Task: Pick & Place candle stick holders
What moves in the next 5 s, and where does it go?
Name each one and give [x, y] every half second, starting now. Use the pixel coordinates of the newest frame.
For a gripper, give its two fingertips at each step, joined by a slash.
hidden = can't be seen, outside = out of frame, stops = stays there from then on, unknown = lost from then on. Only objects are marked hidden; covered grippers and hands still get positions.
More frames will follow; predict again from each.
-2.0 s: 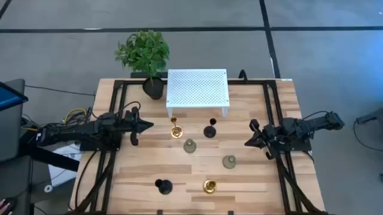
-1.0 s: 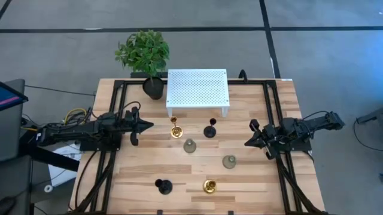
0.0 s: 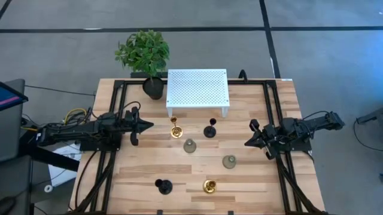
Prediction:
left gripper: [154, 124]/[154, 125] [154, 124]/[154, 125] [153, 123]/[153, 124] [153, 122]/[153, 124] [153, 121]/[153, 122] [155, 122]/[155, 123] [163, 125]/[163, 126] [168, 127]/[168, 128] [169, 132]/[169, 133] [170, 135]/[171, 136] [172, 132]/[173, 136]
right gripper: [244, 144]/[245, 145] [243, 142]/[244, 143] [242, 138]/[242, 139] [241, 131]/[241, 132] [242, 127]/[242, 128] [244, 124]/[244, 125] stops

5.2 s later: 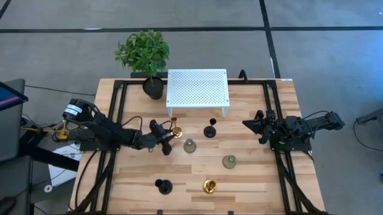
left gripper: [172, 130]/[174, 136] [173, 126]/[177, 133] [174, 127]/[178, 133] [176, 127]/[179, 132] [177, 124]/[179, 127] [178, 124]/[179, 126] [175, 127]/[176, 128] [176, 125]/[178, 128] [176, 120]/[180, 126] [176, 118]/[181, 124] [178, 117]/[182, 121]

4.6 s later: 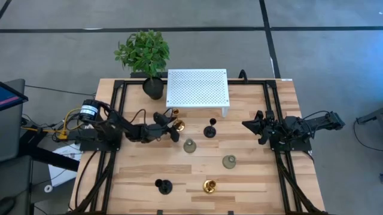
gold candlestick holder: [178, 121] [178, 121] [180, 123] [177, 121] [182, 121] [188, 123] [189, 128] [189, 128] [189, 128] [190, 127] [193, 125]
left gripper: [177, 118]/[181, 123] [179, 117]/[182, 120] [182, 120]/[183, 122] [180, 119]/[181, 120] [186, 119]/[186, 121] [192, 122]/[192, 123] [193, 126]/[193, 128] [193, 126]/[193, 127] [193, 127]/[193, 128] [192, 125]/[193, 128] [190, 121]/[192, 127]
right gripper: [242, 122]/[242, 123] [242, 122]/[242, 123] [242, 122]/[242, 123] [243, 120]/[243, 122] [232, 121]/[232, 122] [215, 121]/[215, 122] [194, 121]/[194, 126] [188, 121]/[188, 127] [186, 121]/[186, 123] [187, 121]/[187, 122] [189, 118]/[189, 119]

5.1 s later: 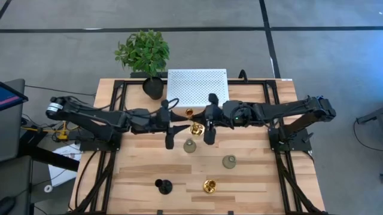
gold candlestick holder: [195, 124] [206, 108] [214, 91] [214, 77] [216, 69] [218, 67] [217, 67] stops
left gripper: [188, 119]/[190, 125] [185, 119]/[186, 125] [183, 121]/[184, 127] stops
right gripper: [191, 117]/[191, 118] [203, 102]/[203, 103] [212, 84]/[211, 86] [213, 69]/[212, 70] [216, 61]/[214, 62] [218, 58]/[217, 59] [216, 58]/[215, 60] [215, 60]/[212, 63] [218, 61]/[212, 67] [225, 65]/[218, 72] [228, 84]/[227, 93]

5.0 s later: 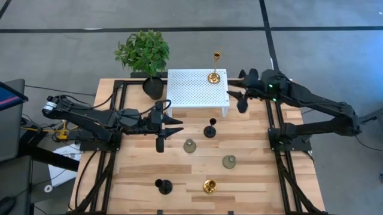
black candlestick holder: [211, 128] [211, 128] [211, 128] [211, 128] [211, 128] [211, 128] [211, 128] [210, 129] [208, 128] [201, 112] [193, 90]
right gripper: [227, 82]/[227, 91] [230, 109]/[229, 115] [227, 128]/[226, 132] [224, 129]/[223, 133] [220, 131]/[219, 134] [216, 126]/[216, 132] [213, 123]/[213, 131] [211, 124]/[210, 129] [207, 123]/[207, 125] [200, 107]/[200, 109] [192, 85]/[192, 87]

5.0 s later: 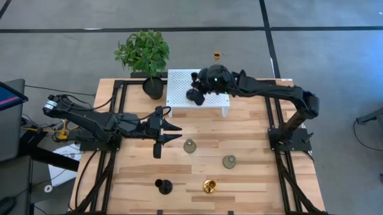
black candlestick holder: [193, 88] [196, 77] [199, 81] [199, 82] stops
right gripper: [191, 84]/[191, 85] [195, 72]/[195, 74] [197, 76]/[197, 78] [198, 77]/[197, 79] [199, 76]/[196, 81] [202, 75]/[196, 85] [203, 79]/[199, 90] [204, 86]/[201, 99] [200, 88]/[198, 101] [196, 90]/[195, 102] [196, 89]/[195, 101]

